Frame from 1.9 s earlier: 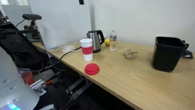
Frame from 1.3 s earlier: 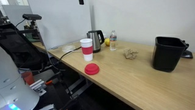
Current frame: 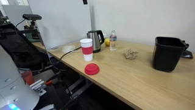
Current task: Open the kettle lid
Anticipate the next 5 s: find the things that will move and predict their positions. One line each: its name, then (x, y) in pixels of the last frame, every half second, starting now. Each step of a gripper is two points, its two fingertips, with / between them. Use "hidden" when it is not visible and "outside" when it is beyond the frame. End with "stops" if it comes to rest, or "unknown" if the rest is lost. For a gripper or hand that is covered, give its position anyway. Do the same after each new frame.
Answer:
gripper: outside/(87, 4) outside/(87, 4) outside/(87, 4) outside/(87, 4) (97, 0)/(86, 6) (89, 7)/(81, 11) (86, 13)/(81, 15) (84, 18)/(83, 18) (86, 20)/(86, 20) stops

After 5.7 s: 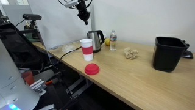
gripper: (87, 25)/(87, 25) (89, 27)/(89, 27) (92, 29)/(92, 29) (92, 30)/(92, 30) (93, 30)/(93, 30) (92, 31)/(92, 31) (92, 31)/(92, 31) (92, 31)/(92, 31) (92, 31)/(92, 31) (92, 31)/(92, 31) (91, 25)/(91, 25)

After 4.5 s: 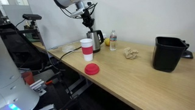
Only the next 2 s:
black kettle lid: (92, 32) (93, 29) (94, 26) stops
gripper: (92, 31)/(92, 31) (91, 25)/(91, 25) (90, 16)/(90, 16) (82, 15)/(82, 15) (74, 15)/(74, 15)

